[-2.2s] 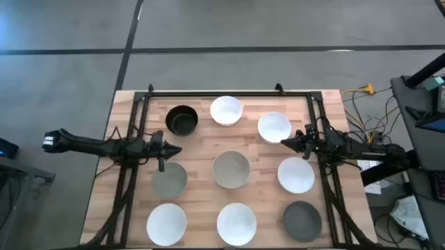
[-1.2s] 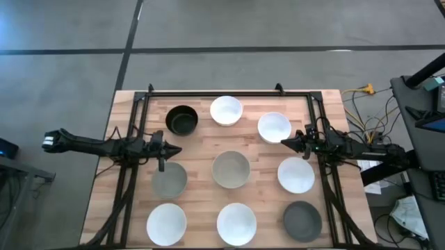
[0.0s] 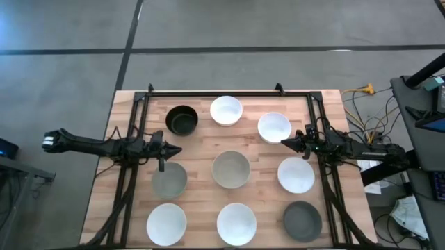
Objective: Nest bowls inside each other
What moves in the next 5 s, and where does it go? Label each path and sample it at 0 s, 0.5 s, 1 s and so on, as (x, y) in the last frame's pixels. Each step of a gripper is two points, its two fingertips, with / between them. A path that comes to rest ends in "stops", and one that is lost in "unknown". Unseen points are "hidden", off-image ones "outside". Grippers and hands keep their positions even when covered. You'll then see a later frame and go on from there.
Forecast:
robot's left gripper: (183, 151)/(183, 151) (183, 151)/(183, 151) (183, 151)/(183, 151) (183, 151)/(183, 151) (183, 151)/(183, 151) (183, 151)/(183, 151) (183, 150)/(183, 151) (168, 128)/(168, 129) (119, 102)/(119, 103) (158, 106)/(158, 106) (162, 108)/(163, 109)
robot's right gripper: (281, 141)/(281, 141) (281, 141)/(281, 141) (281, 141)/(281, 141) (281, 141)/(281, 141) (281, 141)/(281, 141) (282, 132)/(282, 132) (291, 120)/(291, 120) (301, 113)/(301, 113) (322, 91)/(322, 90) (272, 100)/(272, 100) (260, 126)/(260, 126)

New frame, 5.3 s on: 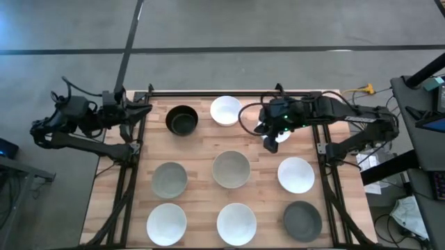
white bowl: (296, 175) (296, 175) (296, 175) (296, 175) (296, 175) (296, 176) (296, 176) (295, 177) (289, 162) (267, 133) (236, 140)
robot's left gripper: (161, 108)/(161, 109) (162, 109)/(162, 110) (169, 115)/(169, 115) (175, 114)/(175, 114) (182, 117)/(182, 117) (186, 117)/(186, 117) (187, 116)/(187, 117) (188, 116)/(188, 117) (189, 117)/(189, 117) (188, 116)/(188, 117) (176, 113)/(177, 114)
robot's right gripper: (254, 131)/(254, 131) (274, 142)/(275, 137) (286, 152)/(290, 150) (282, 173)/(286, 171) (276, 183)/(280, 181) (276, 183)/(280, 182) (277, 184)/(279, 183) (279, 185)/(279, 185) (280, 173)/(280, 173) (262, 144)/(262, 144) (244, 153)/(244, 153)

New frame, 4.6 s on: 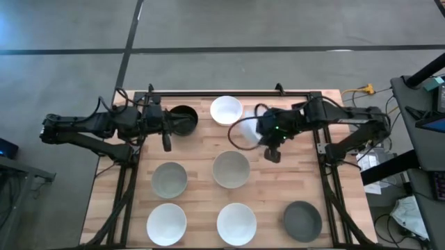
white bowl: (261, 127) (229, 144) (222, 144) (223, 157) (228, 160) (231, 166) stops
robot's left gripper: (188, 116)/(188, 116) (172, 113)/(172, 113) (163, 112)/(163, 113) (160, 112)/(160, 113) (162, 113)/(162, 114) stops
robot's right gripper: (258, 144)/(258, 144) (245, 159)/(245, 159) (238, 156)/(238, 156) (238, 170)/(238, 170) (241, 174)/(241, 174) (243, 180)/(243, 180) (243, 181)/(243, 181) (244, 178)/(244, 178) (244, 177)/(242, 175) (243, 175)/(242, 173) (243, 174)/(243, 174)

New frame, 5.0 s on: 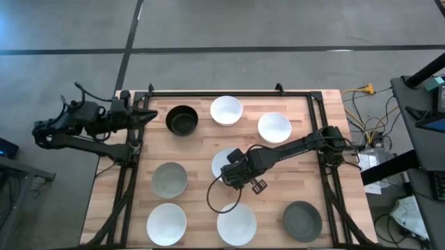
robot's left gripper: (164, 114)/(165, 115) (164, 114)/(165, 115) (164, 114)/(165, 115) (164, 114)/(165, 115) (164, 114)/(165, 115) (168, 116)/(168, 116) (178, 121)/(179, 121) (191, 129)/(191, 130) stops
robot's right gripper: (243, 174)/(243, 174) (243, 175)/(243, 175) (242, 175)/(242, 175) (240, 178)/(240, 178) (239, 173)/(239, 173) (250, 147)/(250, 147) (279, 164)/(279, 164) (304, 179)/(304, 178) (299, 193)/(297, 188) (294, 204)/(292, 200) (292, 207)/(290, 204)

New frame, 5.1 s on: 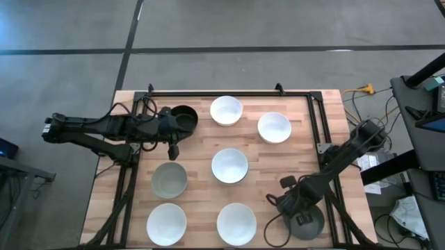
dark grey bowl: (305, 220) (306, 219) (306, 220) (306, 220) (292, 202) (256, 156) (232, 144) (235, 154) (234, 162) (231, 162) (231, 164)
robot's left gripper: (192, 131)/(192, 132) (192, 131)/(192, 132) (192, 131)/(192, 132) (192, 131)/(192, 132) (192, 131)/(192, 132) (194, 132)/(194, 133) (201, 137)/(201, 137) (192, 132)/(192, 133) (166, 128)/(165, 128) (156, 127)/(156, 128) (156, 127)/(155, 128)
robot's right gripper: (291, 207)/(290, 204) (291, 208)/(289, 205) (291, 204)/(290, 201) (292, 202)/(291, 201) (297, 190)/(297, 190) (263, 140)/(263, 140) (244, 131)/(244, 131) (244, 137)/(244, 137) (243, 149)/(243, 149) (242, 147)/(242, 147) (241, 150)/(241, 150)

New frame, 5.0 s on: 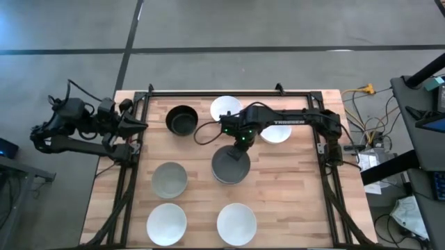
robot's left gripper: (156, 127)/(155, 128) (156, 128)/(155, 128) (157, 127)/(157, 128) (159, 128)/(159, 128) (160, 128)/(160, 129) (160, 128)/(160, 129) (160, 128)/(160, 129) (164, 129)/(164, 130) (179, 132)/(179, 133) (188, 157)/(188, 157) (167, 153)/(167, 154)
robot's right gripper: (241, 150)/(241, 150) (238, 149)/(238, 149) (240, 150)/(240, 150) (238, 149)/(238, 149) (241, 151)/(241, 151) (241, 153)/(241, 152) (237, 152)/(239, 149) (240, 143)/(242, 139) (240, 131)/(241, 128) (256, 127)/(255, 125) (258, 125)/(258, 123)

